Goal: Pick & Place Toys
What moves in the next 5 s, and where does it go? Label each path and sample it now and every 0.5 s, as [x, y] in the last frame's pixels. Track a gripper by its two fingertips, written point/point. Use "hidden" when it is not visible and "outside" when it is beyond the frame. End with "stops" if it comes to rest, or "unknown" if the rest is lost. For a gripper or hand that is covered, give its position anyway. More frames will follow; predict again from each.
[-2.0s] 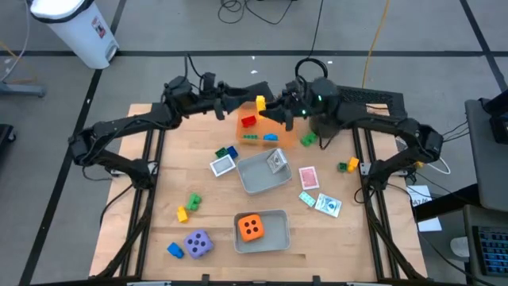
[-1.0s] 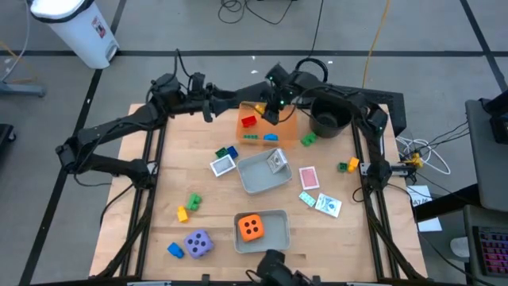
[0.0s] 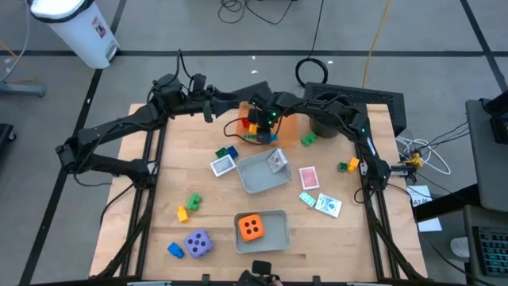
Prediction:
robot's left gripper: [238, 97]/[238, 103] [238, 98]/[239, 104] [239, 100]/[239, 106] [240, 101]/[240, 107] [239, 100]/[239, 105] [219, 121]/[223, 126] [198, 146]/[205, 153] [195, 170]/[202, 177] [193, 185]/[201, 191] [191, 197]/[199, 202] [193, 195]/[201, 199]
robot's right gripper: [258, 134]/[258, 128] [257, 134]/[258, 128] [258, 135]/[260, 130] [257, 136]/[259, 129] [255, 131]/[257, 122] [242, 122]/[244, 115] [227, 129]/[228, 121] [246, 135]/[246, 129] [271, 142]/[272, 136] stops

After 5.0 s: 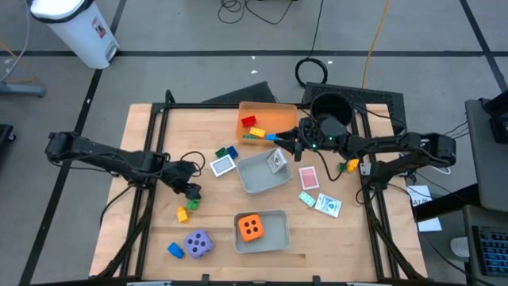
robot's left gripper: [193, 195]/[201, 199] [192, 197]/[200, 201] [193, 196]/[201, 200] [194, 188]/[201, 192] [189, 192]/[198, 196] [192, 196]/[200, 200] [194, 198]/[200, 201] [196, 199]/[198, 200] [196, 198]/[198, 200] [196, 199]/[198, 201] [201, 202]/[202, 202]

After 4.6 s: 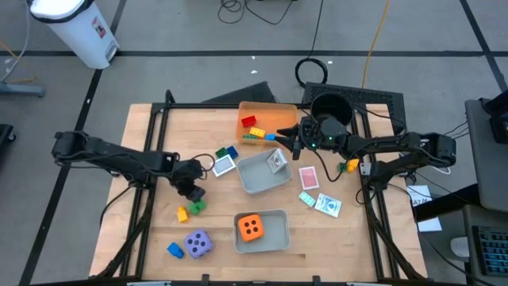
green toy block: [197, 207] [199, 206] [202, 206] [203, 206] [204, 206] [204, 207] [204, 207] [204, 206] [205, 206] [217, 180] [243, 140]
robot's left gripper: [197, 200]/[199, 202] [201, 202]/[201, 202] [204, 199]/[204, 199] [198, 197]/[199, 198] [200, 202]/[205, 204] [203, 196]/[209, 200] [200, 199]/[206, 205] [198, 203]/[204, 209] [201, 204]/[203, 206] [218, 178]/[220, 181] [242, 132]/[245, 135]

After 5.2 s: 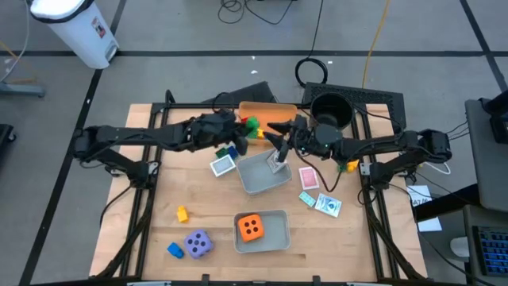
green toy block: [252, 127] [261, 119] [269, 115] [271, 117] [272, 119] [274, 119] [275, 118] [276, 109] [266, 105] [255, 109] [261, 116]
robot's left gripper: [251, 125]/[254, 128] [266, 113]/[269, 116] [268, 115]/[271, 118] [270, 118]/[272, 121] [270, 118]/[272, 121] [270, 119]/[273, 122] [269, 115]/[274, 123] [248, 100]/[255, 111] [229, 96]/[237, 106] [228, 104]/[235, 114] [228, 106]/[235, 116]
robot's right gripper: [263, 131]/[267, 124] [267, 124]/[273, 118] [266, 125]/[271, 119] [263, 128]/[269, 121] [264, 127]/[269, 120] [265, 126]/[268, 121] [265, 123]/[269, 119] [270, 114]/[273, 109] [260, 109]/[261, 104] [255, 118]/[256, 113] [272, 128]/[273, 123]

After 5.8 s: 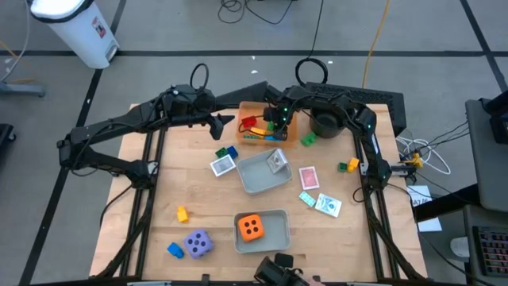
robot's left gripper: [228, 107]/[235, 116] [228, 107]/[235, 116] [221, 115]/[228, 125] [192, 155]/[199, 163] [179, 189]/[192, 191] [175, 218]/[189, 214] [176, 219]/[189, 215] [173, 218]/[186, 214] [174, 220]/[187, 217] [178, 219]/[185, 217] [201, 203]/[206, 203]
robot's right gripper: [277, 133]/[278, 128] [276, 135]/[277, 128] [274, 128]/[276, 119] [256, 125]/[259, 119] [254, 143]/[253, 136] [269, 157]/[265, 149] [269, 162]/[265, 154] [269, 161]/[265, 153] [268, 159]/[265, 151] stops

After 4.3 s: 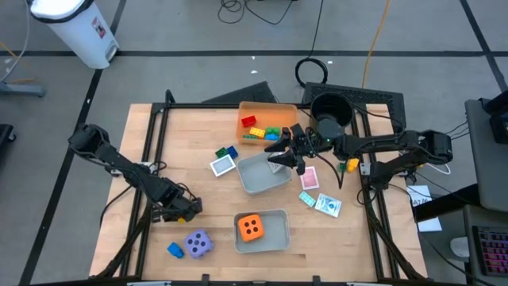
yellow stepped block: [182, 215] hidden [224, 179] [236, 162] [250, 156] [252, 154] [252, 154] [251, 153] [252, 140] [254, 114] [253, 99]
robot's left gripper: [177, 220]/[186, 218] [185, 212]/[193, 210] [219, 189]/[224, 191] [237, 162]/[240, 166] [251, 161]/[254, 165] [253, 157]/[255, 162] [252, 159]/[255, 164] [252, 157]/[255, 162] [251, 145]/[254, 154] [230, 120]/[234, 129] [214, 97]/[220, 106]
robot's right gripper: [268, 159]/[265, 151] [268, 158]/[265, 150] [263, 156]/[259, 147] [255, 154]/[249, 148] [251, 152]/[247, 146] [252, 154]/[248, 148] [251, 153]/[249, 150] [251, 152]/[249, 148] [251, 140]/[249, 137] [255, 110]/[255, 107] [248, 99]/[250, 96]

